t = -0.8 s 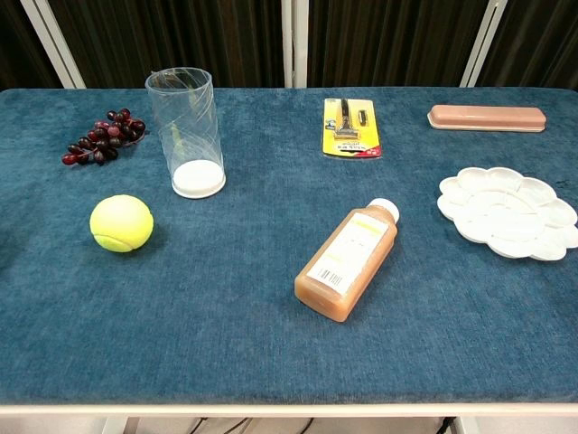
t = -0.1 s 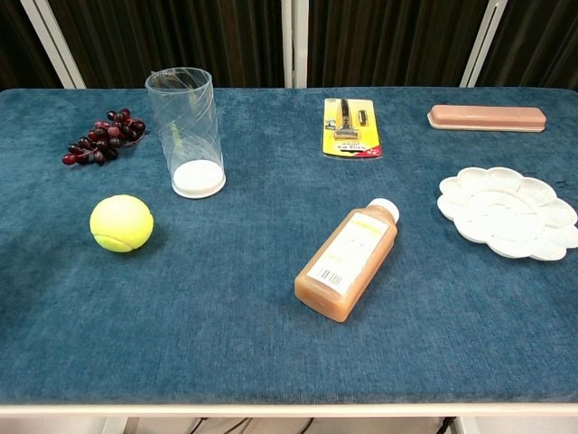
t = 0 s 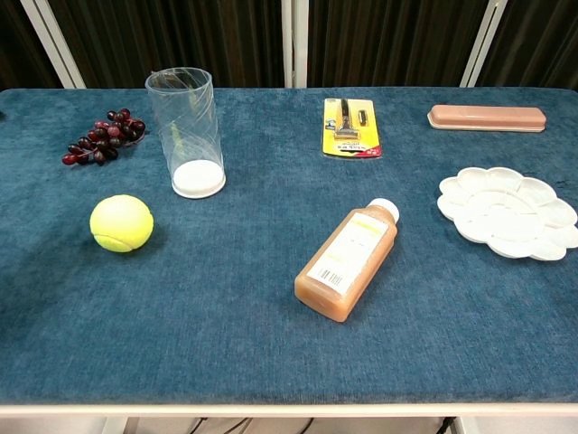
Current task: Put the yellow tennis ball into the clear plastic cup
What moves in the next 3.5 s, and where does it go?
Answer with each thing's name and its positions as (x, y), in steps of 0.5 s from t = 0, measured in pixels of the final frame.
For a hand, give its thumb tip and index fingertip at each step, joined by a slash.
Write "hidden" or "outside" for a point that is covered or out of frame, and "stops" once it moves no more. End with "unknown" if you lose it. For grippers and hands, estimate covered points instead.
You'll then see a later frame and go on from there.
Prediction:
yellow tennis ball: (121, 223) (121, 223) (119, 228) (107, 183) (99, 62) (145, 35) (174, 96) (190, 165)
black and white robot hand: outside (80, 259)/(139, 169) (100, 260)/(144, 196) (105, 216)/(136, 166) (104, 99)/(128, 43) (151, 69)/(172, 16) (167, 84)/(172, 29) (164, 88)/(146, 25)

